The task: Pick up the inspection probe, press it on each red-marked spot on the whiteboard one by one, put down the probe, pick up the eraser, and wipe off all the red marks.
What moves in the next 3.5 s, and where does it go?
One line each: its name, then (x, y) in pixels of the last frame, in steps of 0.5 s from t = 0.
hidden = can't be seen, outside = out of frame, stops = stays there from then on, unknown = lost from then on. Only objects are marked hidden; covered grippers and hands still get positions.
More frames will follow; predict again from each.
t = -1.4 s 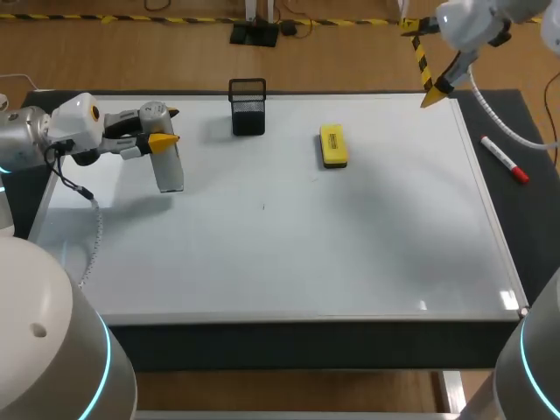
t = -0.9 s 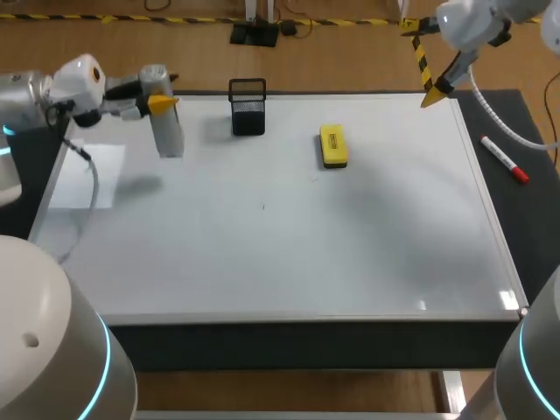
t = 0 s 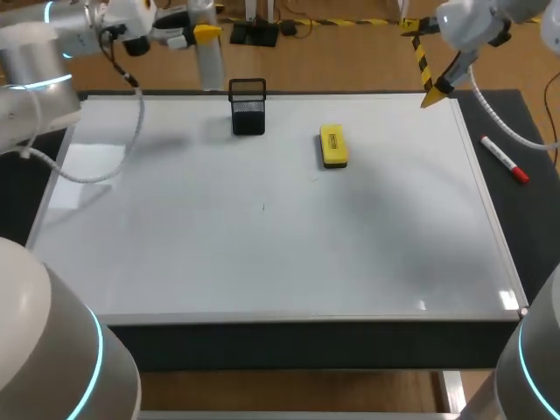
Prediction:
gray inspection probe: (207, 42) (233, 39) (243, 50) (244, 64) (246, 76) (246, 81) (247, 84) (248, 88)
robot's left gripper: (216, 17) (242, 14) (252, 24) (252, 39) (254, 51) (255, 56) stops

